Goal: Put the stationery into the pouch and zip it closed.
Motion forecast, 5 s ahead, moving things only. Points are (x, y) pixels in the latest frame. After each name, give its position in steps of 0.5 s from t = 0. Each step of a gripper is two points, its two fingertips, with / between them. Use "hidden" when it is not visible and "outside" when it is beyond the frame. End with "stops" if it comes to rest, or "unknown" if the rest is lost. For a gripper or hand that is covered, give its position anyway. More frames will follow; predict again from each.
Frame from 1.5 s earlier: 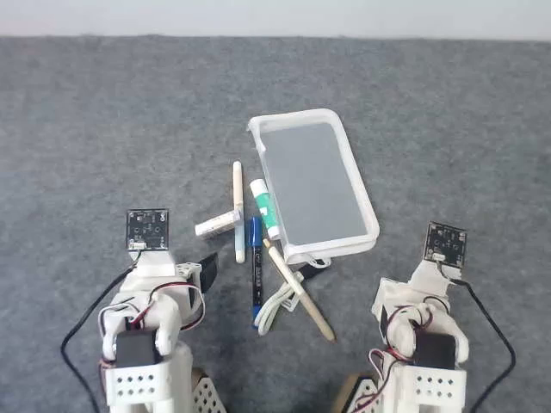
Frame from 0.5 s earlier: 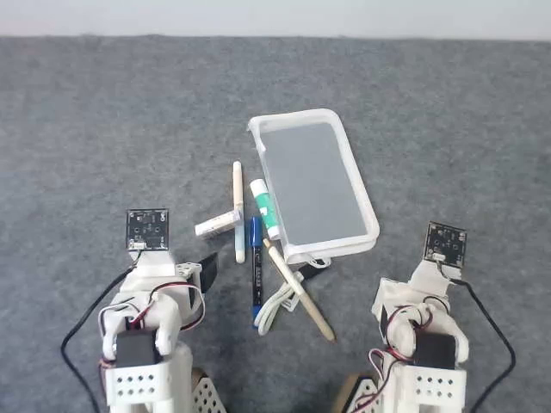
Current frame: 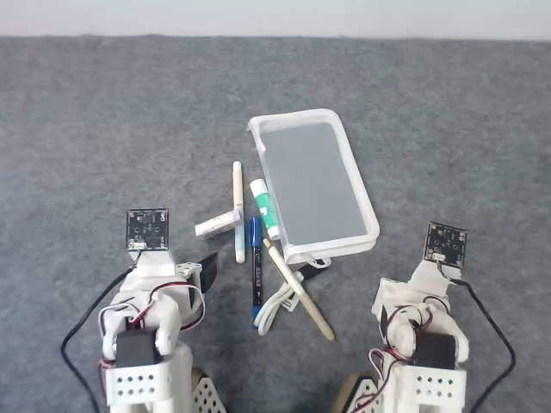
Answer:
left gripper: (172, 256)/(217, 252) (172, 256)/(217, 252) (172, 256)/(217, 252) (172, 256)/(217, 252) (179, 256)/(229, 262) (179, 256)/(229, 263) (180, 255)/(211, 260) (173, 246)/(178, 246) (155, 228)/(159, 227) (152, 225)/(156, 224) (152, 225)/(156, 224)
right gripper: (399, 283)/(405, 283) (399, 283)/(405, 283) (399, 283)/(405, 283) (399, 283)/(405, 283) (399, 283)/(405, 283) (399, 283)/(405, 283) (399, 282)/(405, 282) (402, 267)/(407, 267) (408, 232)/(414, 231) (372, 236)/(385, 231) (325, 249)/(348, 241)

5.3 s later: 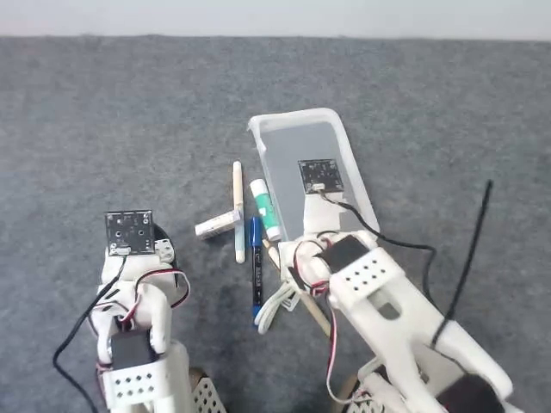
translucent mesh zipper pouch: (313, 183) (317, 166) (321, 149) (321, 149) (321, 148) (321, 148) (316, 150) (307, 151) (307, 159) stops
beige ballpoint pen: (299, 290) (300, 288) (301, 286) (303, 287) (304, 288) (307, 290) (301, 344) stops
left gripper: (152, 225)/(156, 224) (152, 225)/(156, 224) (152, 225)/(156, 224) (152, 225)/(156, 224) (152, 225)/(156, 224) (152, 225)/(156, 224) (152, 225)/(156, 224) (152, 220)/(158, 219) (150, 201)/(203, 196) (183, 200)/(235, 204) (216, 199)/(267, 211)
right gripper: (297, 256)/(325, 247) (305, 246)/(332, 240) (313, 235)/(339, 232) (307, 244)/(331, 239) (300, 253)/(322, 246) (296, 254)/(311, 248) (297, 231)/(303, 228) (272, 198)/(278, 194) (275, 205)/(282, 201) (278, 202)/(285, 199) (281, 199)/(289, 196)

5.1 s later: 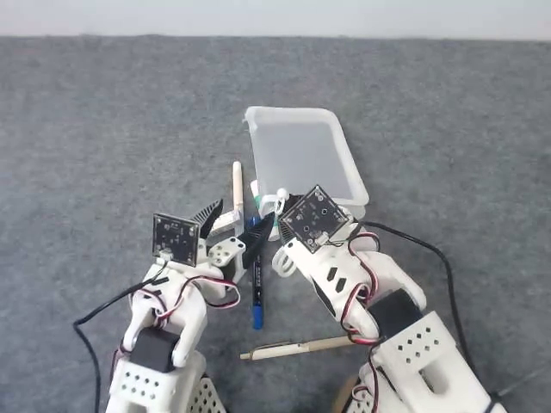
translucent mesh zipper pouch: (305, 161) (305, 161) (305, 161) (305, 161) (305, 161) (304, 158) (282, 156) (257, 158) (235, 159) (237, 161) (247, 167)
left gripper: (222, 199)/(274, 213) (222, 199)/(271, 211) (222, 200)/(268, 209) (226, 201)/(271, 212) (226, 196)/(272, 207) (233, 192)/(268, 200) (220, 184)/(227, 185) (194, 182)/(200, 182) (171, 180)/(176, 179) (166, 182)/(184, 182) (178, 189)/(212, 196)
right gripper: (282, 199)/(289, 195) (282, 199)/(289, 195) (282, 199)/(289, 195) (282, 199)/(289, 195) (282, 199)/(289, 195) (281, 199)/(289, 196) (280, 201)/(287, 196) (293, 193)/(301, 189) (309, 186)/(316, 181) (321, 184)/(328, 180) (319, 186)/(325, 182)

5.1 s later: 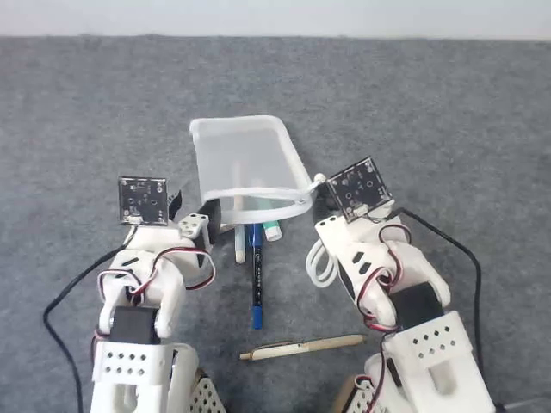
translucent mesh zipper pouch: (250, 169) (247, 168) (233, 175) (205, 181) (167, 187) (128, 192) (126, 193) (126, 193) (146, 186) (179, 175) (213, 163)
green and white glue stick: (266, 209) (266, 209) (266, 209) (266, 209) (266, 209) (266, 209) (266, 209) (268, 208) (279, 201) (297, 191) (315, 181)
left gripper: (181, 190)/(218, 199) (182, 194)/(215, 201) (178, 192)/(193, 196) (154, 192)/(161, 194) (118, 196)/(124, 196) (82, 199)/(88, 199) (79, 200)/(85, 199) (79, 200)/(85, 199) (96, 190)/(102, 190) (125, 175)/(131, 175) (154, 160)/(160, 160)
right gripper: (318, 186)/(325, 182) (307, 188)/(313, 183) (309, 197)/(315, 193) (300, 205)/(310, 201) (273, 200)/(294, 190) (246, 195)/(278, 180) (247, 203)/(277, 190) (253, 206)/(275, 195) (267, 198)/(285, 190) (285, 187)/(305, 181) (304, 176)/(325, 171)

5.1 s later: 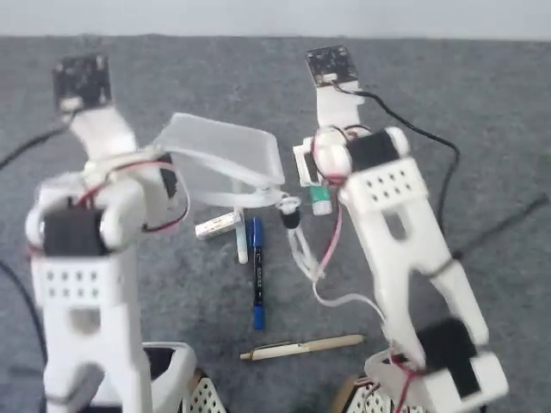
translucent mesh zipper pouch: (220, 161) (229, 147) (219, 142) (217, 143) (217, 143) (218, 143) (196, 145) (163, 146) (137, 147) (127, 146) (127, 146)
green and white glue stick: (319, 179) (314, 122) (242, 108) (218, 106) (214, 119) hidden (191, 145) (161, 143) (138, 141) (129, 140) (129, 140)
left gripper: (159, 157)/(165, 157) (176, 137)/(182, 136) (167, 135)/(173, 134) (166, 137)/(172, 135) (165, 137)/(171, 135) (166, 138)/(172, 136) (146, 139)/(152, 138) (114, 142)/(120, 139) (89, 144)/(94, 141) (77, 145)/(82, 141) (77, 145)/(82, 142)
right gripper: (307, 174)/(329, 169) (299, 114)/(327, 107) (226, 107)/(257, 93) (203, 106)/(232, 94) (198, 118)/(222, 103) (208, 125)/(232, 103) (223, 142)/(240, 127) (235, 166)/(255, 153) (242, 192)/(265, 182) (241, 219)/(268, 211) (243, 229)/(267, 222)

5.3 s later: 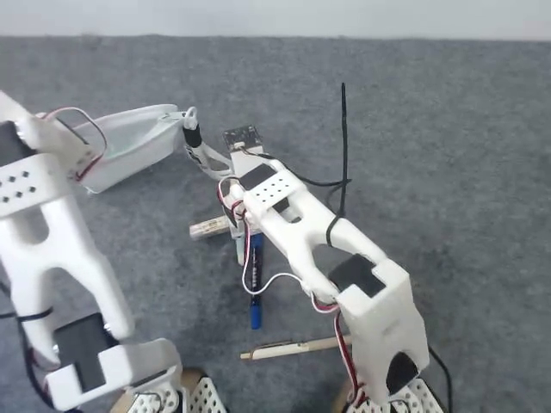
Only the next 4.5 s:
translucent mesh zipper pouch: (127, 146) (127, 146) (127, 146) (167, 138) (191, 137) (195, 138) stops
green and white glue stick: (129, 140) (129, 140) (129, 140) (165, 135) (187, 135) (191, 135) (191, 135) (191, 135) hidden (189, 139)
blue and black marker: (257, 272) (261, 269) (260, 257) (268, 248) (261, 224) (227, 177) (205, 104) (205, 81) (204, 115) hidden
left gripper: (77, 145)/(83, 142) (77, 145)/(83, 142) (77, 145)/(83, 142) (118, 137)/(123, 134) (142, 134)/(147, 132) (146, 134)/(151, 132) stops
right gripper: (244, 236)/(267, 229) (250, 228)/(265, 225) (249, 209)/(262, 206) (257, 192)/(272, 189) (249, 157)/(266, 154) (220, 106)/(241, 100) (197, 41)/(224, 34) (193, 27)/(219, 19) (187, 81)/(206, 70) (190, 119)/(210, 96)

